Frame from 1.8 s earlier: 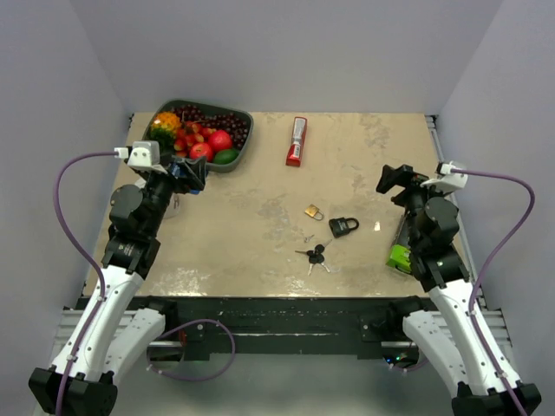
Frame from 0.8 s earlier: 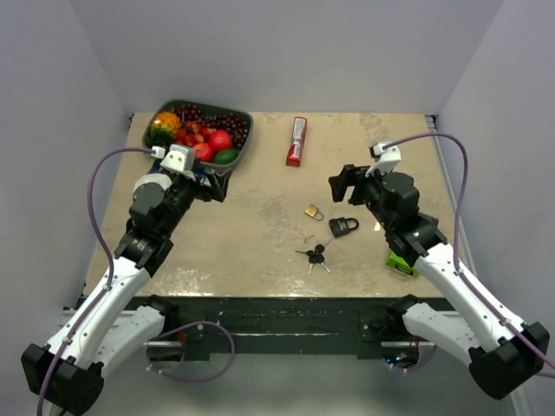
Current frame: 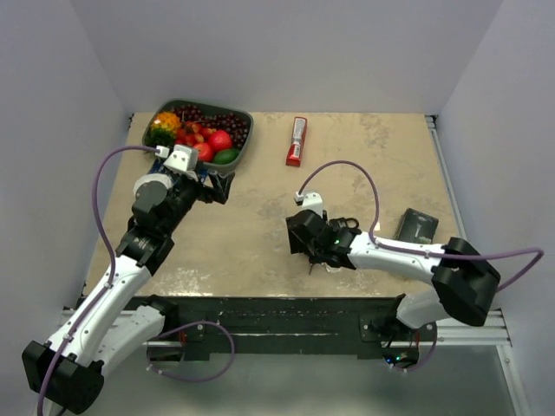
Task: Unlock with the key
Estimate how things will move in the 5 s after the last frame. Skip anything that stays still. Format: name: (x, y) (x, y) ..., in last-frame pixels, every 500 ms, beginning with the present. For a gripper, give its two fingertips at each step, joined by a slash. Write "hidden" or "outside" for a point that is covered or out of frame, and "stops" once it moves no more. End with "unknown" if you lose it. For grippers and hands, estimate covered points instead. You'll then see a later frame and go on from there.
small silver key: hidden hidden hidden hidden hidden hidden (284, 208) (277, 200) (273, 199) hidden hidden
robot's left gripper: (203, 161)/(233, 171) (203, 161)/(233, 171) (202, 161)/(232, 171) (201, 161)/(232, 171) (200, 161)/(231, 171) (206, 163)/(235, 172) (236, 177)/(258, 187) (258, 182)/(271, 204) (270, 193)/(278, 212) (276, 201)/(276, 202) (280, 207)/(280, 208)
robot's right gripper: (293, 239)/(311, 235) (295, 241)/(306, 239) (302, 236)/(309, 236) (304, 235)/(308, 235) (304, 236)/(304, 236) (294, 218)/(294, 218) (286, 203)/(286, 203) (277, 191)/(277, 191) (274, 191)/(274, 191) (271, 191)/(271, 191) (279, 196)/(279, 196)

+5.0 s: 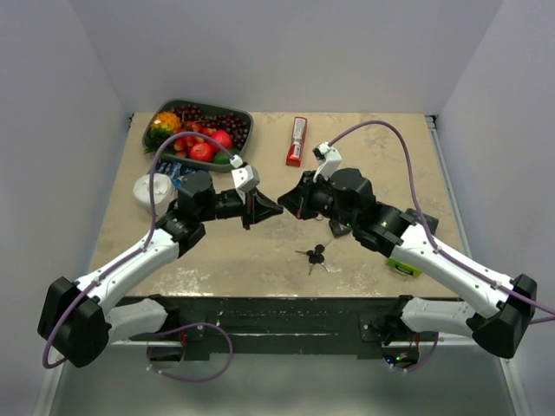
small silver key: hidden hidden hidden hidden hidden hidden hidden hidden hidden (275, 240) (279, 228)
robot's left gripper: (282, 209)/(282, 209) (277, 235)/(277, 235) (276, 243)/(276, 243) (276, 244)/(276, 244) (276, 244)/(276, 245) (275, 245)/(275, 246) (275, 245)/(275, 245) (275, 245)/(275, 245) (275, 245)/(275, 245) (276, 236)/(277, 253) (275, 224)/(278, 248)
robot's right gripper: (281, 198)/(281, 198) (288, 208)/(304, 197) (276, 236)/(280, 231) (272, 236)/(273, 234) (272, 236)/(273, 235) (271, 238)/(273, 236) (272, 241)/(273, 238) (272, 242)/(274, 238) (273, 240)/(273, 240) (276, 237)/(276, 237) (284, 225)/(284, 225)

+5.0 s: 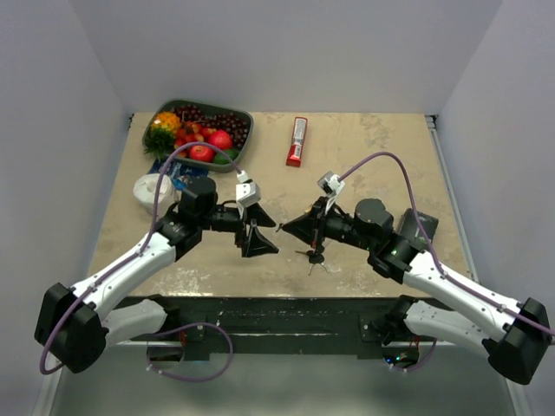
small silver key: (279, 228) (281, 226) (281, 225) (283, 225) (282, 229) (279, 252) (278, 262) stops
robot's left gripper: (275, 225)/(278, 249) (278, 215)/(281, 234) (281, 219)/(282, 232) (283, 226)/(283, 229) (281, 234)/(281, 234) (276, 256)/(276, 256) (275, 263)/(275, 263) stops
robot's right gripper: (283, 226)/(283, 226) (285, 224)/(285, 224) (285, 223)/(285, 223) (285, 223)/(285, 223) (287, 230)/(290, 226) (283, 242)/(289, 234) (278, 254)/(280, 249) (276, 257)/(278, 253) (276, 258)/(277, 255) stops

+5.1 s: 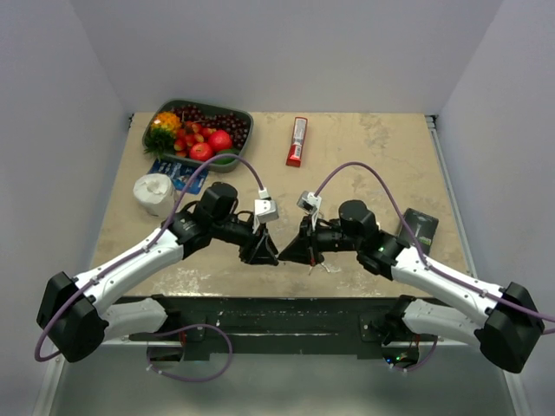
small silver key: (282, 261) (305, 229) (332, 212) (340, 215) (342, 215) (342, 215) (342, 216) stops
robot's left gripper: (277, 252)/(278, 262) (276, 210)/(289, 235) (301, 194)/(317, 210) (318, 190)/(331, 206) (314, 199)/(326, 214) (307, 211)/(318, 228) (310, 221)/(319, 236) (304, 194)/(320, 211) (305, 199)/(318, 219) (311, 207)/(319, 220) (298, 205)/(307, 211)
robot's right gripper: (279, 257)/(279, 257) (300, 228)/(300, 228) (338, 208)/(338, 208) (345, 215)/(345, 215) stops

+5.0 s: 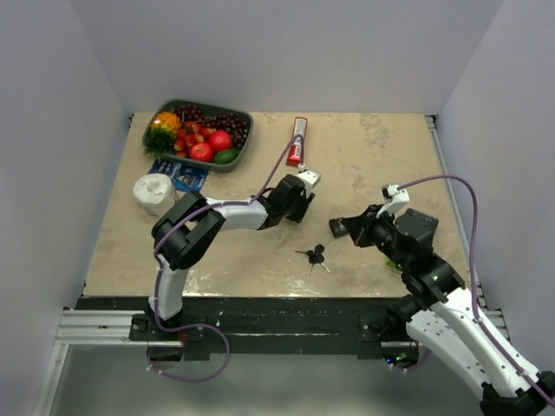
small silver key: (339, 219) (332, 226) (332, 226) (329, 226) (317, 230) hidden hidden hidden hidden (283, 225) (279, 222)
robot's left gripper: (295, 205)/(304, 211) (275, 205)/(286, 207) (274, 213)/(292, 217) (276, 214)/(297, 220) (290, 206)/(310, 204) (299, 227)/(315, 219) (305, 229)/(312, 225) (302, 232)/(311, 227) (304, 229)/(304, 229) (288, 220)/(289, 220) (284, 209)/(284, 209)
robot's right gripper: (343, 219)/(343, 219) (335, 227)/(335, 227) (334, 226)/(334, 226) (333, 227)/(333, 227) (317, 230)/(317, 230) (305, 226)/(305, 226) (299, 230)/(299, 230) (298, 229)/(298, 229) (296, 232)/(296, 232) (292, 227)/(307, 217) (288, 214)/(301, 203)

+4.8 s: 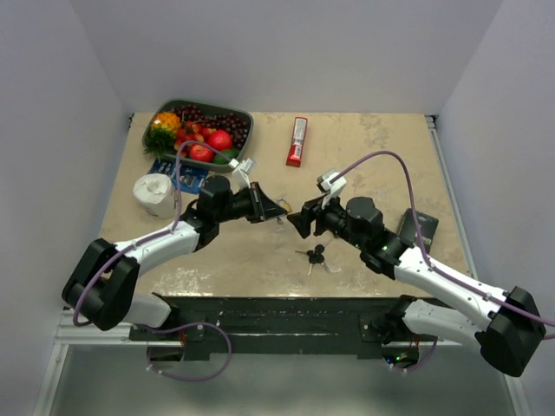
small silver key: (279, 221) (279, 224) (280, 227) (282, 230) hidden hidden hidden hidden hidden (301, 216) (324, 201)
robot's left gripper: (286, 211)/(286, 211) (288, 212)/(288, 213) (288, 214)/(288, 214) (294, 219)/(294, 219) (297, 218)/(297, 218) (297, 219)/(297, 219) (298, 219)/(298, 219) (300, 219)/(300, 219) (300, 218)/(300, 221) (289, 195)/(300, 213) (259, 192)/(285, 196)
robot's right gripper: (288, 216)/(304, 203) (285, 223)/(290, 212) (286, 230)/(289, 223) (286, 228)/(288, 223) (284, 228)/(285, 225) (284, 229)/(285, 226) (284, 230)/(285, 226) (285, 231)/(286, 229) (287, 231)/(287, 231) (293, 223)/(294, 223) (320, 206)/(321, 205)

